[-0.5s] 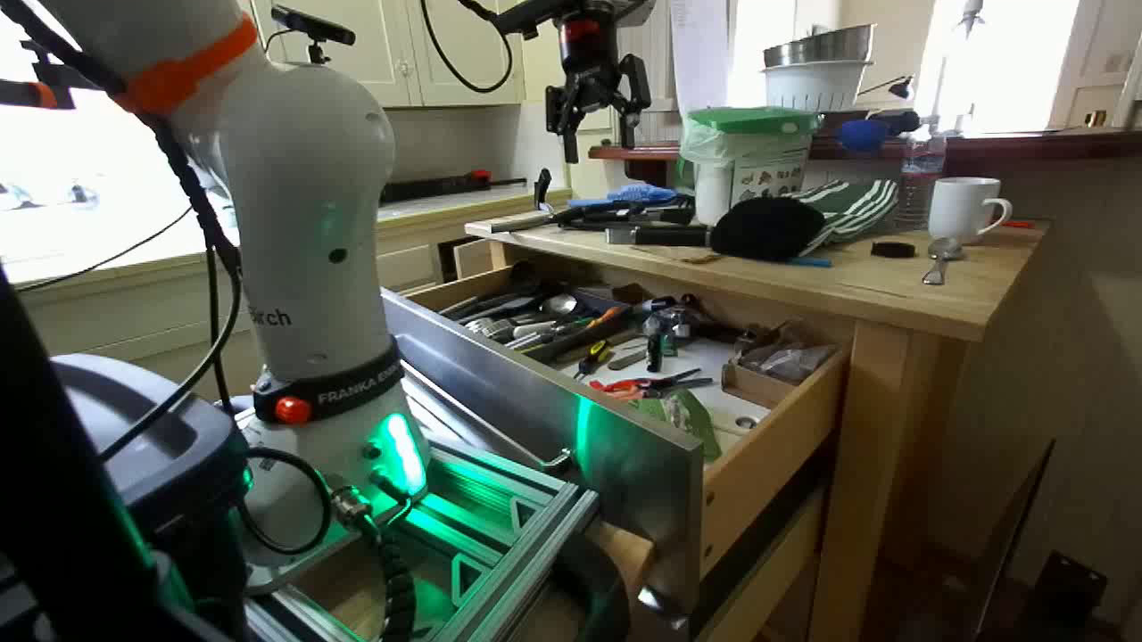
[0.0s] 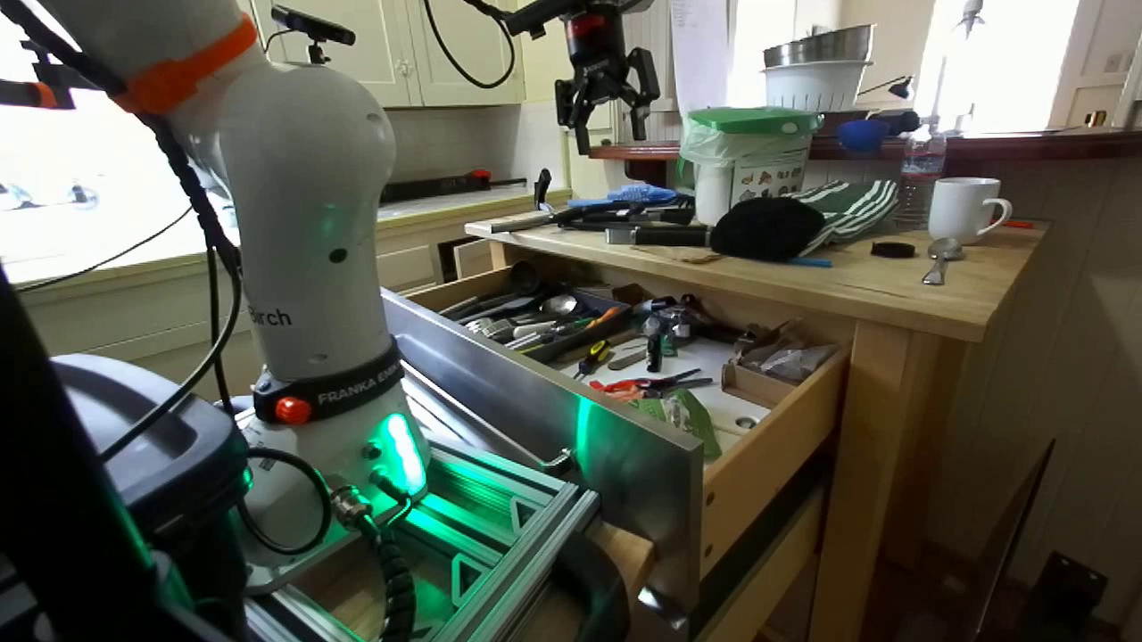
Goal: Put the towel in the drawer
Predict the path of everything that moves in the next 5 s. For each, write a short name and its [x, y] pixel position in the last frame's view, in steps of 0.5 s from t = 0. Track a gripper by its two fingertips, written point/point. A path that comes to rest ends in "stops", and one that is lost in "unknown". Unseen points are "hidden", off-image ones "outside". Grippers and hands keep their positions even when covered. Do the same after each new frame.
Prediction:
green and white striped towel: [826, 214] [826, 214] [826, 214] [826, 214] [826, 214] [826, 214] [826, 214] [829, 214] [827, 211] [805, 209] [778, 215]
black pot holder: [767, 228] [767, 228] [767, 228] [767, 228] [767, 228] [767, 228] [767, 228] [774, 228] [775, 206] [749, 176] [710, 168]
gripper: [639, 141]/[587, 155] [690, 115]/[643, 128] [703, 136]/[657, 145] [743, 143]/[702, 151] [749, 189]/[712, 201] [751, 201]/[714, 212] [754, 207]/[719, 216] [761, 223]/[740, 229] [760, 203]/[751, 207] [735, 164]/[725, 170] [697, 153]/[687, 159]

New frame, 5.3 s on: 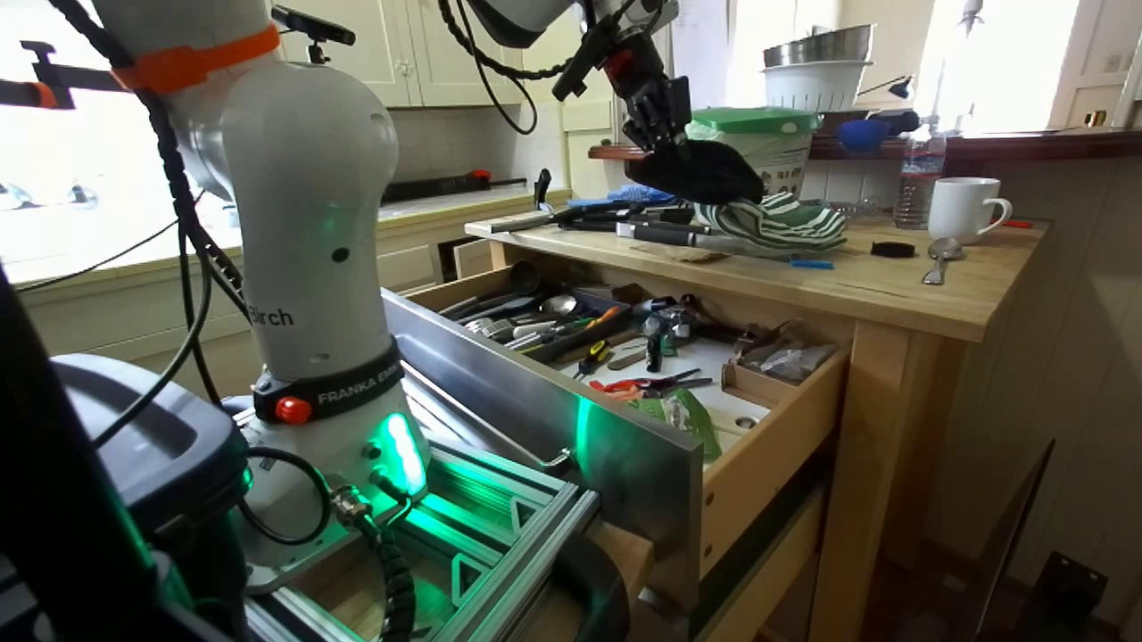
green and white striped towel: [769, 218] [714, 234] [653, 260] [625, 305] [610, 330] [614, 327] [642, 315] [725, 274] [741, 309] [718, 351] [690, 370]
black pot holder: [696, 173] [649, 192] [598, 209] [610, 230] [616, 237] [613, 224] [625, 200] [689, 146] [706, 192] [670, 256] [615, 300]
gripper: [687, 162]/[678, 168] [654, 181]/[644, 188] [595, 194]/[581, 200] [589, 233]/[578, 238] [646, 190]/[637, 195] [641, 171]/[633, 176] [612, 186]/[607, 192] [684, 101]/[681, 110] [691, 175]/[695, 178] [678, 224]/[684, 225] [597, 266]/[602, 266]

